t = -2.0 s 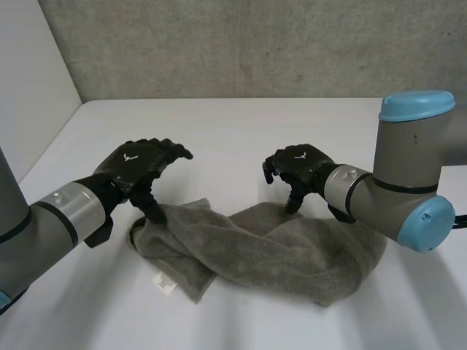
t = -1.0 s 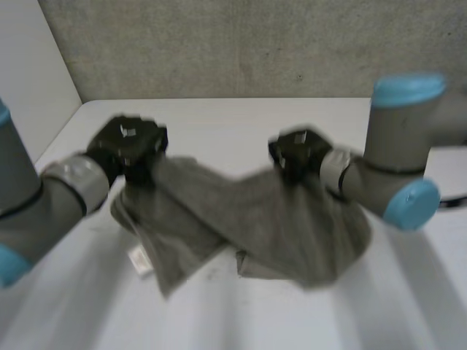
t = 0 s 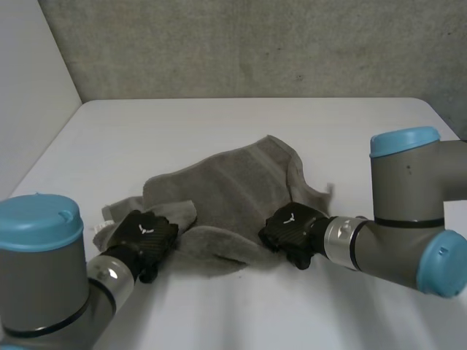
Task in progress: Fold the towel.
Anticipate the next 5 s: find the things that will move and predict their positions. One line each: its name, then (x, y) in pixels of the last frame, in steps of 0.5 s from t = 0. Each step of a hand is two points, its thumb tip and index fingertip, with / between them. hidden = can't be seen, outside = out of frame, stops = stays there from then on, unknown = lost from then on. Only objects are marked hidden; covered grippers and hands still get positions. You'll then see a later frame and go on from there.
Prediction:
gray towel: (223, 209) (233, 222) (233, 222) (233, 222) (232, 205) (232, 212) (231, 218) (230, 219) (226, 217) (228, 204) (243, 113)
left hand: (147, 279)/(169, 252) (149, 233)/(188, 167) (180, 235)/(209, 202) (172, 233)/(198, 209) (169, 173)/(182, 148) (145, 183)/(158, 160) (122, 192)/(134, 173) (104, 181)/(116, 163) (102, 167)/(113, 149) (94, 155)/(107, 137) (29, 53)/(47, 35)
right hand: (301, 265)/(271, 247) (304, 286)/(270, 262) (304, 284)/(271, 262) (305, 284)/(272, 261) (304, 211)/(279, 189) (307, 238)/(277, 206) (310, 264)/(276, 223) (333, 262)/(306, 206) (336, 279)/(317, 231) (335, 272)/(317, 244) outside

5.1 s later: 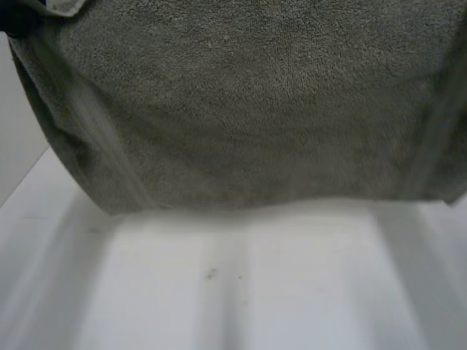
gray towel: (246, 95) (259, 149) (241, 109) (246, 122) (258, 148) (269, 174) (270, 183) (269, 184) (269, 184) (308, 191) (327, 195)
left hand: (16, 32)/(35, 15) (110, 60)/(120, 46) (133, 89)/(141, 76) (140, 108)/(148, 96) (143, 125)/(152, 113) (146, 142)/(155, 130) (156, 153)/(167, 113) (152, 144)/(163, 89) (146, 170)/(160, 108) (144, 187)/(160, 123) (150, 192)/(167, 126)
right hand: outside (406, 55)/(390, 38) (373, 102)/(356, 88) (369, 125)/(351, 109) (373, 141)/(353, 124) (377, 158)/(355, 138) (369, 161)/(344, 132) (385, 150)/(361, 102) (399, 203)/(383, 167) (439, 181)/(431, 157) (447, 169)/(441, 146)

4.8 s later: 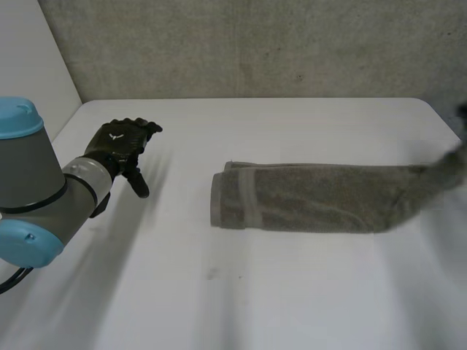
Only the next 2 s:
gray towel: (337, 195) (312, 195) (287, 195) (263, 195) (244, 195)
left hand: (144, 194)/(161, 130) (159, 189)/(176, 121) (173, 183)/(192, 113) stops
right hand: (466, 155)/(464, 136) (418, 191)/(407, 161) (368, 227)/(349, 187) (302, 232)/(273, 194) (245, 230)/(207, 195)

